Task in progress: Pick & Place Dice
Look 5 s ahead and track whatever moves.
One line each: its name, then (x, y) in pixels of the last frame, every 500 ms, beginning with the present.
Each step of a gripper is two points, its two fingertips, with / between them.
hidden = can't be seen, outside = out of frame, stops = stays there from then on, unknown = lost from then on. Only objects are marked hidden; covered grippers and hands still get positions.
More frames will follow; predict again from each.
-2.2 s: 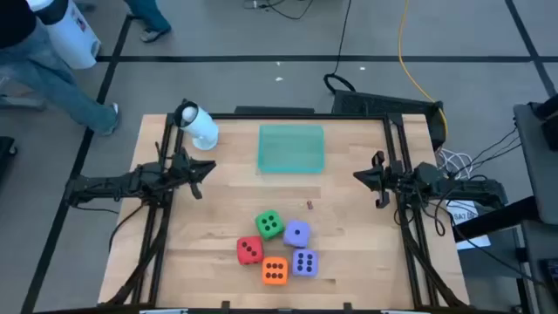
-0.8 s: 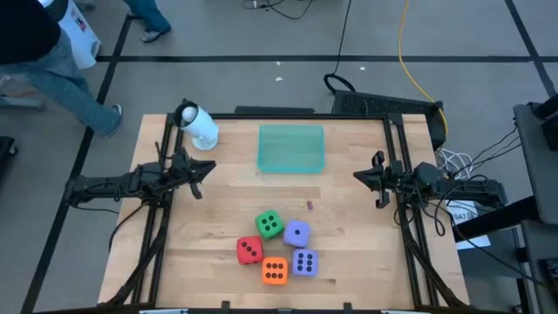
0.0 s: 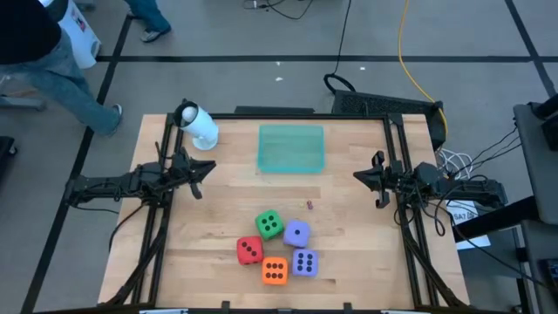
robot's left gripper: (215, 162)/(217, 165) (216, 163)/(217, 165) (216, 163)/(217, 165) (215, 163)/(217, 165) (215, 162)/(216, 165) (216, 163)/(216, 166) (220, 173)/(221, 175) (220, 176)/(220, 177) stops
robot's right gripper: (351, 177)/(351, 177) (351, 177)/(351, 177) (351, 177)/(351, 177) (351, 177)/(351, 177) (351, 177)/(351, 177) (352, 177)/(352, 177) (351, 178)/(351, 178) (348, 179)/(348, 179) (344, 182)/(344, 182) (329, 196)/(329, 196) (322, 215)/(322, 213)

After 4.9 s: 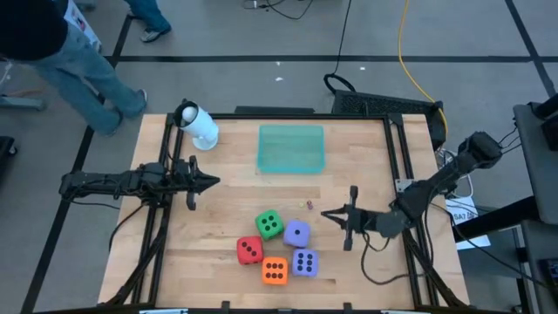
robot's right gripper: (322, 213)/(322, 213) (319, 241)/(320, 220) (314, 264)/(311, 234) (308, 273)/(309, 244) (308, 274)/(310, 247) (307, 274)/(309, 248) (308, 276)/(310, 249) (309, 276)/(310, 250) (307, 278)/(306, 253) (307, 280)/(306, 255) (312, 277)/(310, 248)

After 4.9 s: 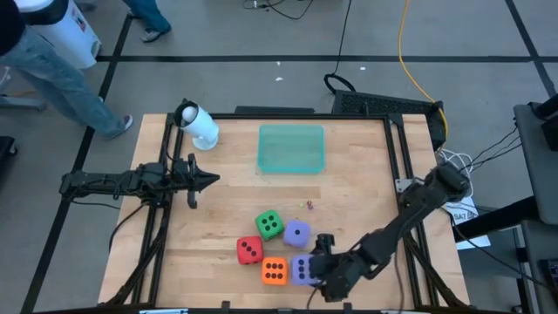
purple foam die: (304, 270) (310, 205) (306, 162) (307, 154) (312, 149) (313, 143) (314, 143) (315, 145) stops
robot's left gripper: (220, 177)/(220, 178) (220, 175)/(220, 176) (219, 174)/(220, 175) (219, 173)/(220, 174) (229, 165)/(229, 166) (274, 148)/(274, 148) (312, 141)/(312, 141) (309, 145)/(309, 145) (307, 145)/(307, 145) (316, 148)/(316, 148) (308, 149)/(308, 149)
robot's right gripper: (312, 283)/(309, 255) (315, 216)/(318, 188) (304, 174)/(306, 149) (309, 169)/(309, 148) (312, 157)/(314, 137) (313, 155)/(316, 135) (313, 155)/(316, 135) (314, 156)/(316, 136) (313, 156)/(315, 135) (312, 158)/(314, 138) (310, 159)/(310, 138)

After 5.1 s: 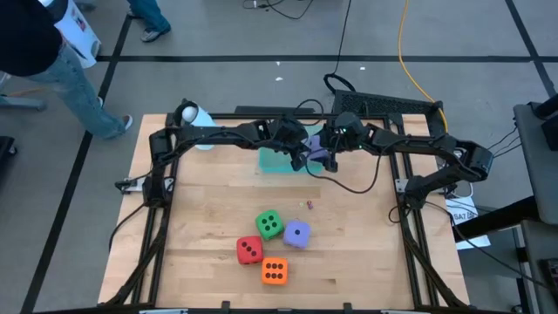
purple foam die: (316, 148) (316, 148) (310, 149) (303, 149) (296, 149) stops
robot's left gripper: (308, 149)/(308, 149) (311, 147)/(311, 147) (314, 144)/(314, 144) (310, 150)/(310, 150) (306, 146)/(306, 146) (275, 145)/(275, 145) (235, 165)/(235, 165) (226, 170)/(226, 170) (215, 168)/(215, 168) (219, 178)/(219, 178) (224, 183)/(224, 184)
robot's right gripper: (310, 158)/(311, 138) (308, 158)/(310, 137) (302, 159)/(303, 138) (302, 160)/(302, 139) (303, 154)/(305, 133) (320, 159)/(321, 137) (333, 167)/(332, 157) (333, 175)/(333, 174) (337, 172)/(337, 172) (337, 179)/(337, 179) (338, 183)/(338, 183)

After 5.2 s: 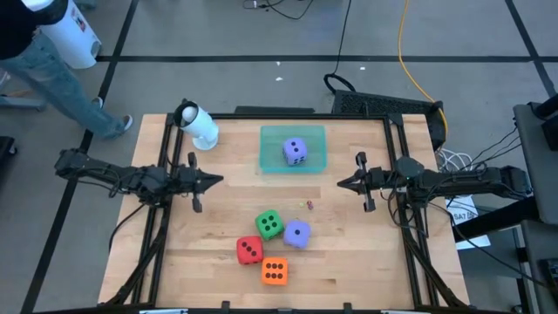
robot's right gripper: (338, 183)/(338, 183) (337, 184)/(337, 184) (336, 181)/(335, 177) (336, 202)/(332, 185) (306, 220)/(304, 202) (297, 235)/(297, 209) (303, 243)/(304, 218) (298, 243)/(301, 219) (297, 242)/(303, 219) (302, 247)/(303, 223) (305, 246)/(303, 223)

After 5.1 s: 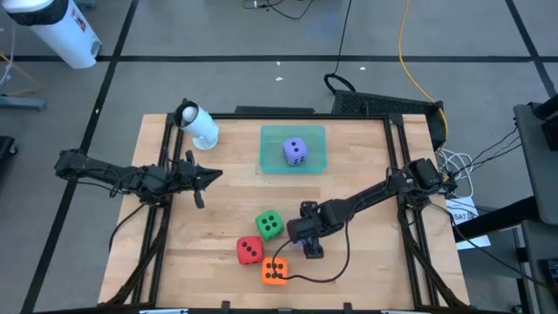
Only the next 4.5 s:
purple foam die: (295, 152) (295, 152) (295, 152) (292, 150) (289, 149) (286, 150) (284, 150) stops
purple foam die: (300, 235) (299, 206) (311, 152) (313, 144) (311, 150) (309, 151) stops
robot's right gripper: (305, 246)/(303, 223) (304, 225)/(302, 203) (314, 153)/(320, 132) (318, 155)/(321, 136) (315, 161)/(315, 142) (311, 163)/(312, 143) (311, 162)/(312, 141) (310, 149)/(313, 128) (308, 145)/(308, 144) (318, 150)/(318, 150)

